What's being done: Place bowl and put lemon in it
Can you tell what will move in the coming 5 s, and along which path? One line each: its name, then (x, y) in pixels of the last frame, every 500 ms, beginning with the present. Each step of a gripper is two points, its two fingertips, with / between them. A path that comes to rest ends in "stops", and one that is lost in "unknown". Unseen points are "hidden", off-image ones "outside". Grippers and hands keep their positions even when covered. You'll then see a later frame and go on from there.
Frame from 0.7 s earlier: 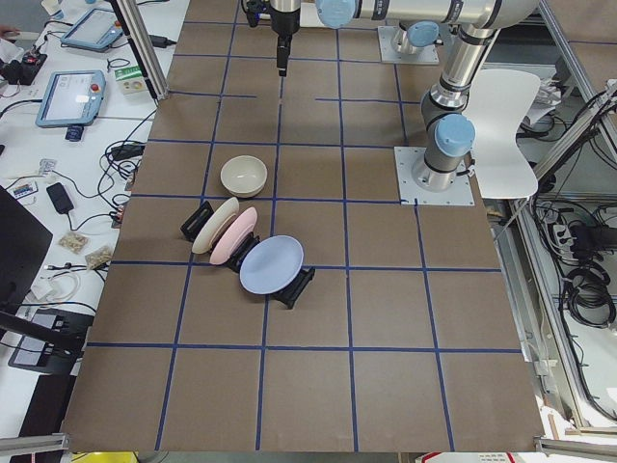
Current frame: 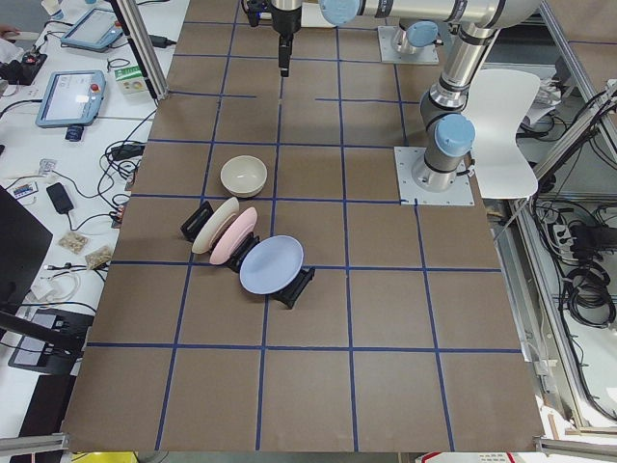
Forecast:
cream bowl: (244, 176) (244, 176) (244, 176) (244, 176) (244, 176) (244, 174) (244, 165) (246, 140) (250, 113) (267, 80) (271, 83)
right gripper: (284, 77)/(284, 71) (262, 128)/(263, 121) (245, 169)/(246, 160) (237, 192)/(239, 182) (236, 200)/(238, 189) (237, 199)/(239, 190) (238, 187)/(239, 184) (241, 161)/(242, 157) (245, 133)/(246, 129) (266, 98)/(266, 94) (267, 98)/(268, 93)

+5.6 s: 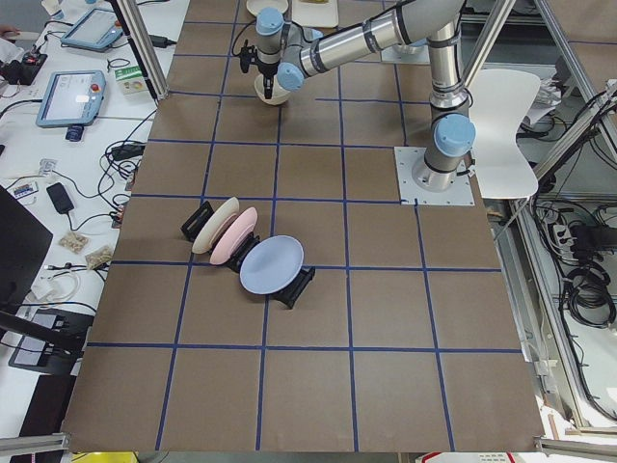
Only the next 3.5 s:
yellow lemon: hidden (281, 6) (279, 32) (276, 73) (274, 86) stops
right gripper: (268, 99)/(269, 93) (269, 86)/(269, 79) (275, 81)/(275, 75) (284, 81)/(284, 75) stops
left gripper: outside (278, 13)/(278, 6) (276, 39)/(276, 31) (274, 81)/(274, 72) outside outside outside outside

